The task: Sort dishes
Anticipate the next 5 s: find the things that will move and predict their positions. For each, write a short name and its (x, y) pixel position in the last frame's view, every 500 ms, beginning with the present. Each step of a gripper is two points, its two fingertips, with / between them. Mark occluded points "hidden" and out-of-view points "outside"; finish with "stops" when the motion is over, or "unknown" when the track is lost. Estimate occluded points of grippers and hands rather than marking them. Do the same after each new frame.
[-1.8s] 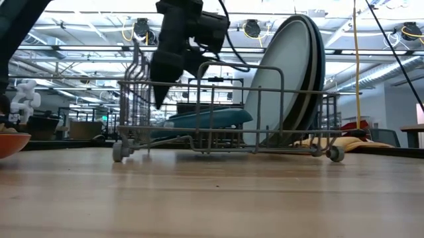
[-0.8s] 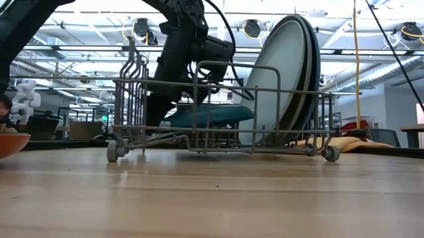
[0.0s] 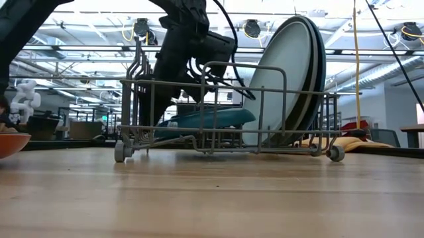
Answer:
gray wire dish rack: (229, 114) (232, 114) (237, 114) (233, 114) (248, 114) (245, 114) (242, 114) (253, 114) (261, 114) (267, 114) (267, 114)
small teal plate: (205, 122) (210, 121) (224, 118) (219, 123) (232, 123) (230, 123) (229, 123) (245, 116) (259, 110) (269, 109) (263, 112)
large white plate: (278, 83) (280, 83) (284, 84) (281, 83) (292, 84) (290, 84) (289, 83) (297, 83) (303, 83) (307, 84) (307, 85)
large beige-rimmed plate: (288, 82) (290, 83) (293, 83) (290, 82) (301, 84) (300, 83) (298, 82) (306, 82) (312, 83) (315, 84) (316, 84)
large dark blue plate: (296, 81) (298, 82) (302, 82) (299, 82) (310, 83) (308, 82) (307, 81) (315, 82) (323, 82) (332, 83) (325, 83)
white-bristled toothbrush: (166, 132) (169, 132) (174, 132) (170, 132) (189, 132) (184, 132) (180, 132) (192, 132) (202, 132) (209, 132) (209, 132)
robot's left gripper: (150, 129)/(144, 132) (160, 136)/(155, 140) (158, 124)/(153, 127) (159, 137)/(153, 141) (179, 132)/(176, 135) (177, 119)/(175, 120) (178, 137)/(176, 141) (197, 134)/(197, 138) (209, 129)/(212, 133) (217, 114)/(221, 117) (215, 121)/(218, 124)

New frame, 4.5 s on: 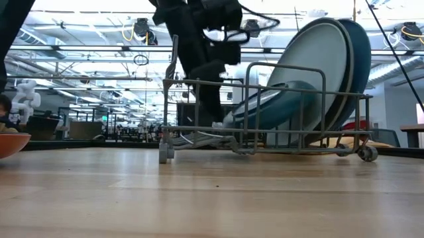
gray wire dish rack: (267, 114) (267, 114) (270, 114) (272, 114) (279, 113) stops
small teal plate: (270, 108) (263, 112) (273, 107) (273, 106) (281, 102) (280, 103) (276, 106) (271, 110) stops
large white plate: (307, 84) (307, 85) (310, 85) (312, 83) (317, 82) stops
large beige-rimmed plate: (315, 84) (316, 84) (319, 84) (321, 83) (327, 82) stops
white-bristled toothbrush: (209, 132) (209, 132) (212, 132) (215, 132) (223, 132) stops
robot's left gripper: (216, 115)/(220, 118) (216, 119)/(219, 122) (223, 127)/(227, 132) (234, 124)/(240, 129) (238, 119)/(245, 124) (239, 101)/(247, 105) (233, 66)/(242, 68) outside outside outside outside
robot's right gripper: outside outside outside outside outside outside outside outside outside/(281, 0) (252, 39)/(258, 44) (259, 73)/(259, 78)

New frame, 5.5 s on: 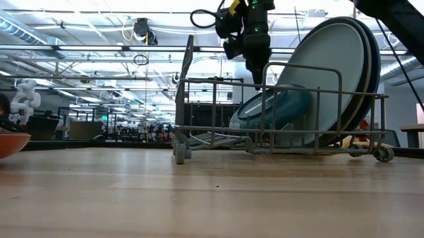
gray wire dish rack: (281, 114) (281, 114) (282, 114) (284, 114) (288, 113) (293, 113) (296, 112) (298, 111) (300, 111) (305, 109) (303, 109)
small teal plate: (270, 110) (270, 110) (274, 110) (277, 109) (281, 109) (284, 113) (285, 113) (285, 111) (286, 108) (291, 106) (290, 110)
large white plate: (319, 84) (319, 84) (321, 84) (323, 83) (329, 82) (334, 80) (338, 79) (341, 77) (344, 76) (351, 74) (350, 74)
large beige-rimmed plate: (329, 83) (329, 83) (330, 83) (332, 83) (338, 81) (344, 79) (348, 78) (352, 77) (355, 76) (362, 73) (360, 73)
large dark blue plate: (338, 83) (338, 83) (340, 82) (341, 82) (347, 81) (355, 79) (360, 77) (363, 76) (366, 75) (373, 73) (371, 73)
yellow cloth: (341, 145) (341, 145) (341, 145) (341, 145) (340, 146) (338, 147) (337, 147) (336, 148) (335, 148) stops
white-bristled toothbrush: (225, 132) (225, 132) (226, 132) (227, 132) (228, 132) (230, 132) (231, 132) (233, 132) (235, 132) stops
robot's right gripper: (259, 95)/(260, 97) (260, 96)/(262, 101) (269, 105)/(272, 112) (270, 107)/(272, 111) (276, 110)/(278, 117) (282, 111)/(284, 120) (284, 115)/(284, 118) (275, 102)/(274, 113) (281, 113)/(280, 125) (282, 118)/(282, 132) (274, 101)/(274, 116)

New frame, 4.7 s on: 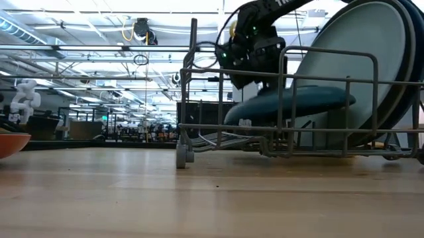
gray wire dish rack: (303, 109) (303, 109) (314, 105) (322, 103) (325, 103) (325, 103) (325, 103) (320, 104) (316, 105) (314, 105) (311, 106)
small teal plate: (290, 106) (291, 113) (310, 109) (331, 107) (351, 112) (351, 112) (351, 113) (341, 116) (332, 118) (330, 117) (328, 115)
large white plate: (350, 74) (350, 74) (359, 71) (369, 70) (378, 73) (378, 73) (378, 73) (373, 73) (369, 74) (367, 74) (365, 74)
large beige-rimmed plate: (360, 73) (360, 73) (370, 70) (379, 69) (387, 71) (387, 71) (387, 71) (382, 73) (378, 73) (376, 73) (374, 73)
large dark blue plate: (371, 73) (371, 73) (380, 70) (389, 68) (396, 70) (396, 70) (396, 70) (391, 72) (387, 73) (385, 73) (383, 73)
white-bristled toothbrush: (237, 131) (237, 131) (271, 122) (309, 119) (346, 128) (346, 128) (346, 128) (332, 129) (320, 130) (315, 130) (311, 130)
robot's right gripper: (281, 110)/(281, 124) (280, 106)/(282, 120) (282, 111)/(286, 126) (289, 114)/(288, 127) (274, 86)/(270, 100) (297, 27)/(289, 39) (343, 112)/(331, 108) (332, 126)/(326, 123) (304, 126)/(304, 126) (298, 71)/(298, 71) (338, 72)/(339, 72)

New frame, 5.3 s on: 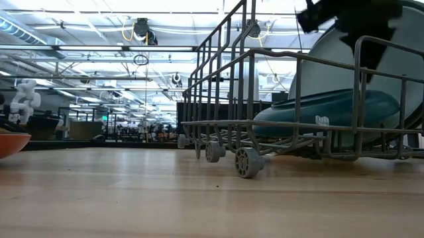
gray wire dish rack: (310, 106) (301, 105) (293, 107) (293, 107) (293, 107) (293, 107) (290, 108) (287, 109) (298, 107) (301, 105) (293, 105)
small teal plate: (327, 114) (315, 118) (295, 115) (295, 115) (295, 115) (295, 115) (288, 116) (277, 117) (290, 114) (292, 110) (283, 114)
large white plate: (364, 74) (354, 74) (345, 75) (345, 75) (345, 75) (345, 75) (341, 75) (336, 74) (350, 70) (354, 70) (347, 70)
large beige-rimmed plate: (373, 73) (364, 73) (355, 75) (355, 75) (355, 75) (355, 75) (352, 75) (350, 74) (364, 70) (368, 70) (361, 70)
large dark blue plate: (382, 73) (373, 73) (365, 75) (365, 75) (365, 75) (365, 75) (364, 75) (364, 74) (377, 71) (380, 71) (374, 71)
white-bristled toothbrush: (308, 130) (291, 130) (258, 131) (258, 131) (258, 131) (258, 131) (242, 131) (212, 131) (225, 130) (228, 129) (220, 129)
robot's left gripper: outside outside outside outside (246, 29)/(251, 20) (259, 84)/(263, 80) (247, 123)/(251, 121) (247, 123)/(251, 122) (257, 99)/(261, 96) (231, 127)/(235, 125) (235, 136)/(239, 134)
robot's right gripper: (365, 99)/(365, 94) (342, 116)/(343, 113) (303, 72)/(305, 73) (328, 64)/(326, 67) (348, 73)/(329, 70) (358, 112)/(335, 104) (344, 123)/(325, 116) (296, 114)/(286, 103) (289, 78)/(286, 69) (320, 89)/(315, 83) (326, 127)/(317, 119)

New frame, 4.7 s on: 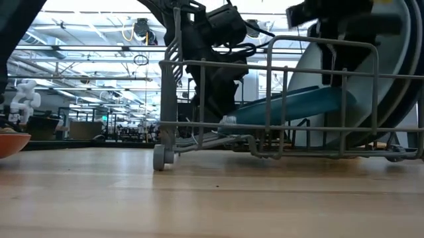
gray wire dish rack: (293, 105) (292, 104) (299, 104) (299, 104) (293, 89) (286, 71) (302, 85) (301, 104) (292, 100) (290, 102) (293, 103)
small teal plate: (287, 110) (281, 117) (291, 110) (291, 110) (286, 95) (285, 75) (296, 89) (295, 111) (290, 104) stops
large white plate: (348, 71) (346, 70) (356, 70) (356, 70) (347, 62) (354, 44) (371, 56) (374, 69) (362, 67) (366, 67) (369, 69)
large beige-rimmed plate: (362, 71) (360, 70) (370, 70) (370, 70) (360, 61) (373, 44) (388, 57) (391, 69) (380, 68) (383, 68) (386, 69)
large dark blue plate: (375, 71) (374, 71) (383, 71) (383, 71) (369, 62) (391, 46) (403, 59) (405, 71) (397, 70) (399, 70) (401, 71)
yellow cloth: (326, 149) (326, 149) (326, 149) (326, 149) (326, 149) (352, 153) (350, 153) (346, 153) stops
white-bristled toothbrush: (221, 129) (219, 128) (227, 130) (227, 130) (223, 101) (217, 73) (209, 95) (213, 128) (203, 124) (199, 126) (204, 128)
robot's left gripper: (232, 134)/(235, 133) (237, 129)/(240, 127) (252, 99)/(255, 94) (241, 111)/(244, 109) (242, 137)/(246, 137) (257, 132)/(261, 130) (260, 128)/(264, 125) (259, 128)/(263, 125) (260, 129)/(264, 125) (269, 113)/(273, 108) (273, 73)/(276, 64)
robot's right gripper: (330, 106)/(324, 99) (317, 121)/(310, 113) (298, 104)/(295, 96) (282, 73)/(279, 71) (288, 58)/(284, 58) (292, 59)/(287, 59) (347, 84)/(322, 83) (339, 114)/(313, 102) (297, 98)/(289, 88) (291, 87)/(287, 77) (295, 76)/(293, 66)

